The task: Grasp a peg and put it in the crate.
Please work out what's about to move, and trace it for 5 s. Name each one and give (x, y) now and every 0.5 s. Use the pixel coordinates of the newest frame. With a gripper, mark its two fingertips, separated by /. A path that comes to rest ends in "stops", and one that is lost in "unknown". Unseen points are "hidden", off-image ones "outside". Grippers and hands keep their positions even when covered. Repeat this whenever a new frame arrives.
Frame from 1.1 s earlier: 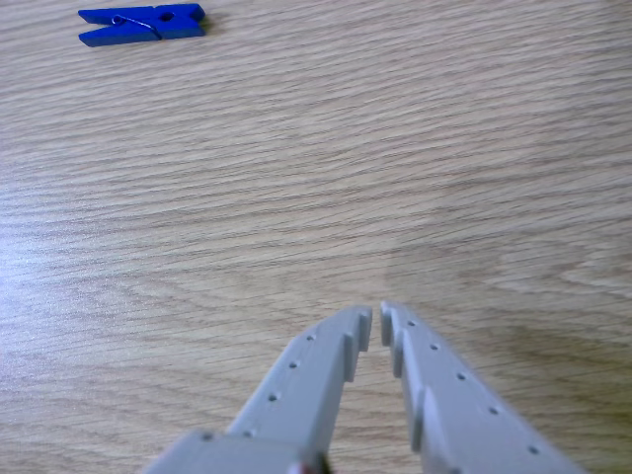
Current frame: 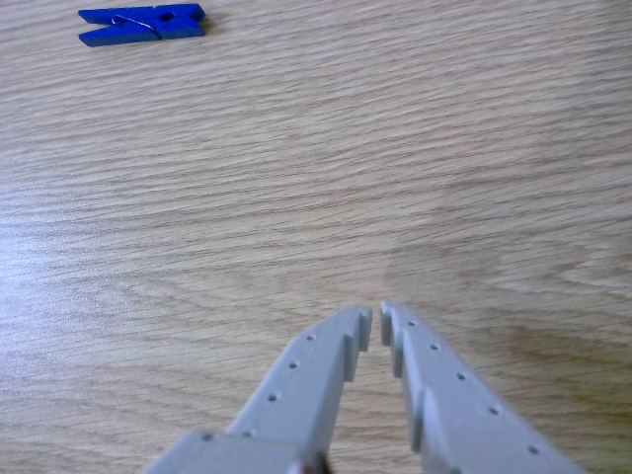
blue clothes peg: (143, 24) hidden hidden hidden (311, 35) (316, 107) (321, 179) (326, 252) (323, 256) (320, 259) (332, 277)
white robot gripper: (367, 310)/(386, 306) (367, 310)/(386, 306) (367, 310)/(386, 306) (367, 310)/(386, 306) (367, 309)/(386, 306) (367, 309)/(386, 306) (367, 309)/(386, 306) (366, 309)/(386, 306) (324, 306)/(386, 306) (281, 304)/(386, 306) (276, 303)/(386, 306)

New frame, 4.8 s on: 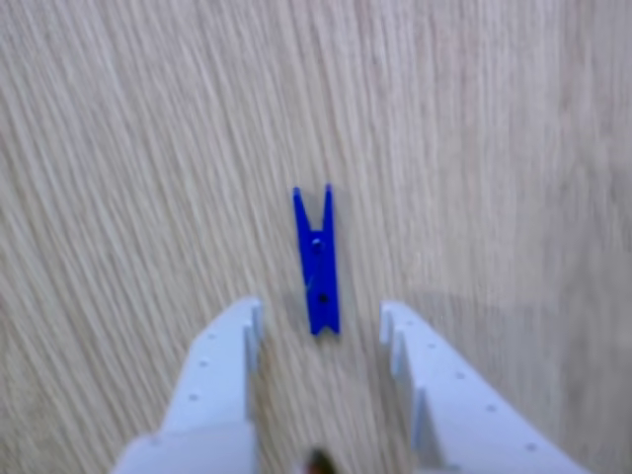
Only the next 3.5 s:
blue clothes peg: (318, 262) (353, 300) (360, 307) stops
white robot gripper: (256, 302)/(386, 306) (305, 304)/(386, 306) (323, 304)/(386, 306) (334, 304)/(387, 306) stops

